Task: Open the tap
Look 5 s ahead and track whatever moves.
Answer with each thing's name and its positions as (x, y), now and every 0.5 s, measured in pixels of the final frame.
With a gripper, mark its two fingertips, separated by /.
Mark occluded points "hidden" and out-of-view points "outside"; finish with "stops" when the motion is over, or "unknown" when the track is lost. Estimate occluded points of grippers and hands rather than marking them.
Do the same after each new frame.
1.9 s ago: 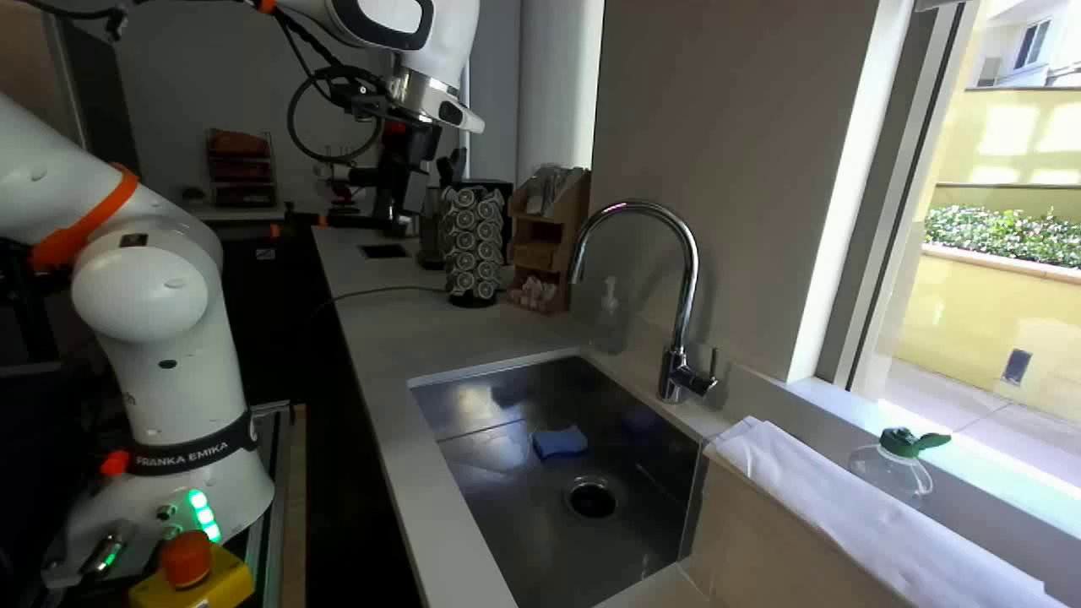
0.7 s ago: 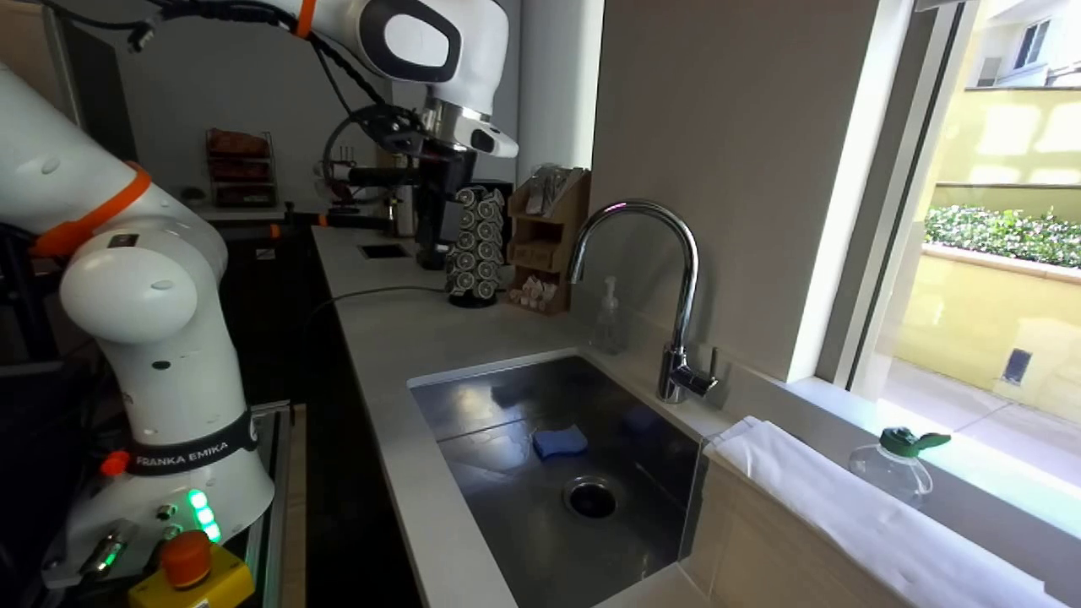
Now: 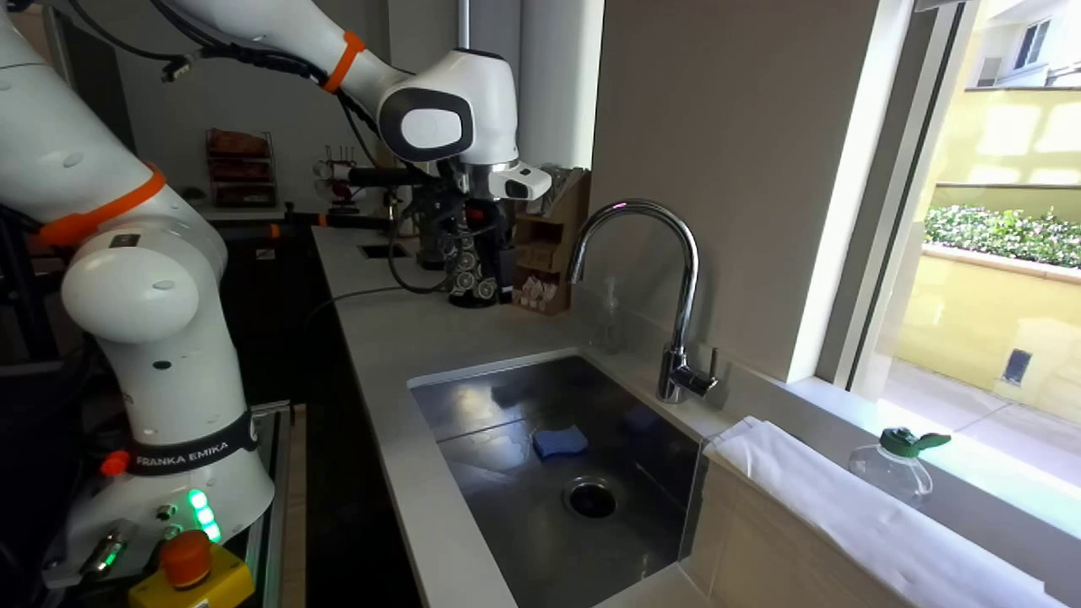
gripper: (505, 303)/(489, 280) (505, 303)/(489, 280) (513, 330)/(492, 306) (541, 362)/(520, 336) (548, 363)/(527, 337) (589, 354)/(571, 326) (654, 338)/(630, 312) (694, 349)/(664, 323) (704, 348)/(672, 324) (715, 345)/(678, 327) (736, 359)/(697, 339)

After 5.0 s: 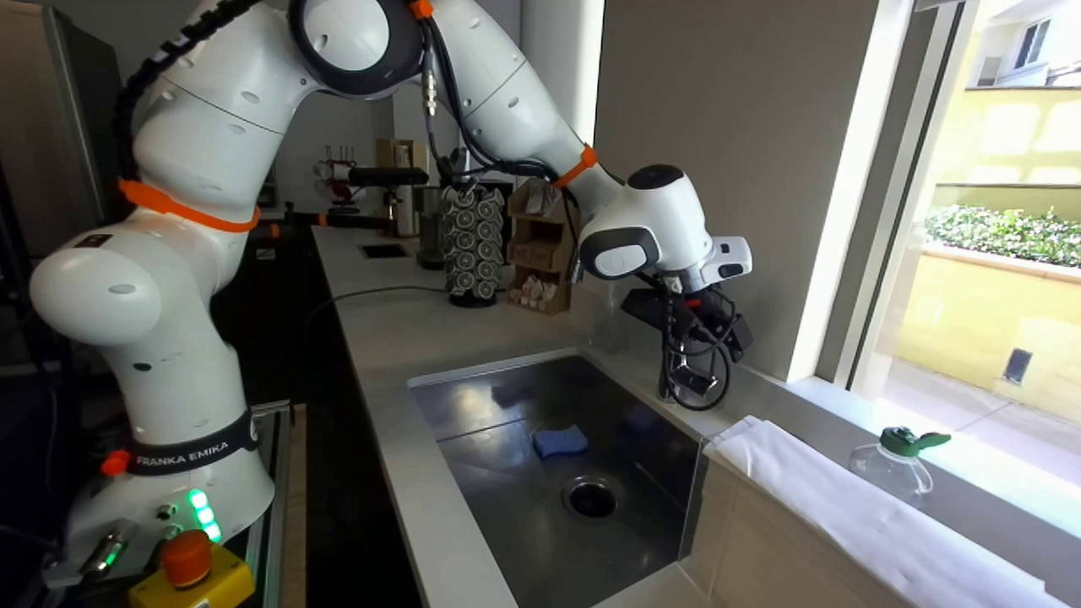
gripper: (736, 359)/(697, 339) (754, 373)/(713, 351) (762, 375)/(720, 353) (768, 381)/(725, 358) (775, 380)/(731, 358) (777, 369)/(732, 348) (771, 361)/(725, 340) (740, 356)/(689, 336) (706, 352)/(650, 337) (666, 342)/(609, 333) (643, 340)/(585, 332)

